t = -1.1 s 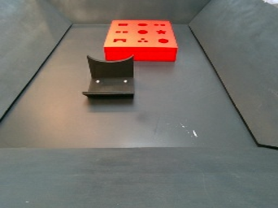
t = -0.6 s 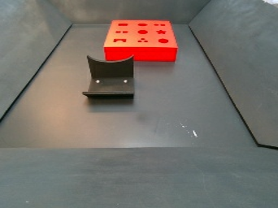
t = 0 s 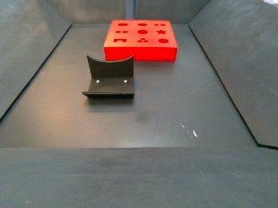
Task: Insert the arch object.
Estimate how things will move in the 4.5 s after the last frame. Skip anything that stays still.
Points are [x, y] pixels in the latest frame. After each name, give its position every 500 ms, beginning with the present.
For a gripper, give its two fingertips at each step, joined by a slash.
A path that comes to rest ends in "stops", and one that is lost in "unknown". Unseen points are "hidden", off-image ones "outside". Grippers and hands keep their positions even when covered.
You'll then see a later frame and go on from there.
blue-grey arch peg: [131, 3] [123, 16] [120, 20] [118, 20] [117, 21] [116, 23] [117, 24] [121, 24] stops
robot gripper: outside [126, 12]/[119, 11] [121, 18]/[118, 16] [118, 18]/[117, 15] [117, 19]/[117, 16] [115, 20]/[116, 17] [116, 22]/[117, 19] [121, 22]/[121, 19] [119, 22]/[119, 19] [119, 22]/[119, 19]

